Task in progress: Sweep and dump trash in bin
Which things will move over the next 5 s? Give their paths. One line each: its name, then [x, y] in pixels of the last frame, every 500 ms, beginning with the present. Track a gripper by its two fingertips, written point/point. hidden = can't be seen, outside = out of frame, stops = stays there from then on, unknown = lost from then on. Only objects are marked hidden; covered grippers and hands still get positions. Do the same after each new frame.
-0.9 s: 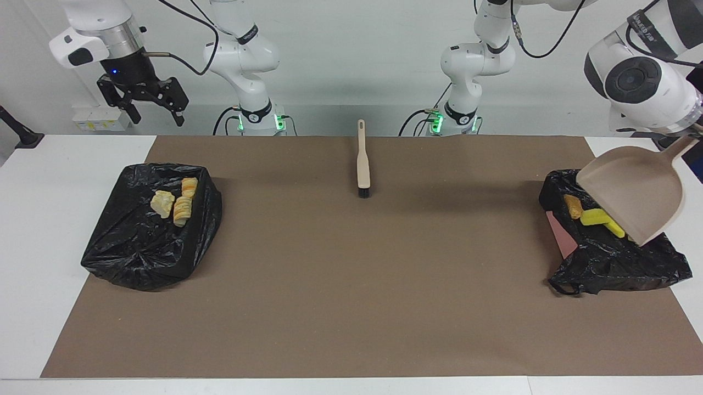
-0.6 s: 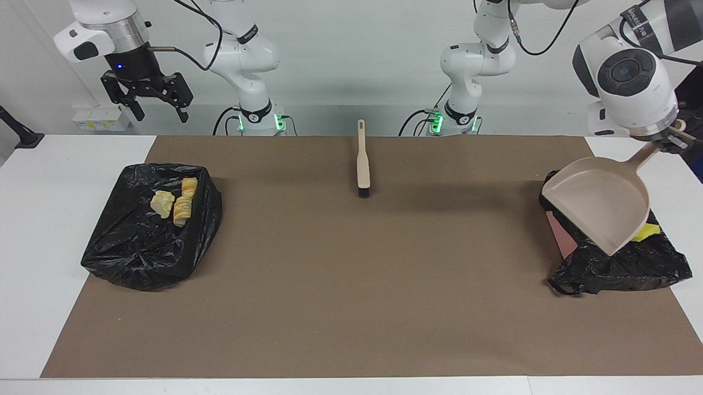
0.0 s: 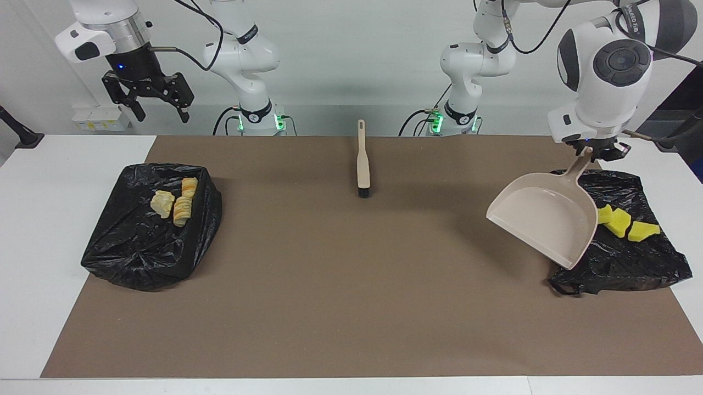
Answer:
beige dustpan: [546, 213] [508, 218] [450, 219] [419, 231] [386, 251] [374, 257] stops
robot's left gripper: [581, 153]/[594, 159] [528, 157]/[541, 161] [456, 160]/[468, 162] [415, 175]/[426, 177] [379, 202]/[389, 202] [366, 211]/[380, 211] [372, 202]/[403, 201] [433, 185]/[467, 185] [492, 173]/[529, 175] [537, 156]/[575, 159] [534, 148]/[572, 151]

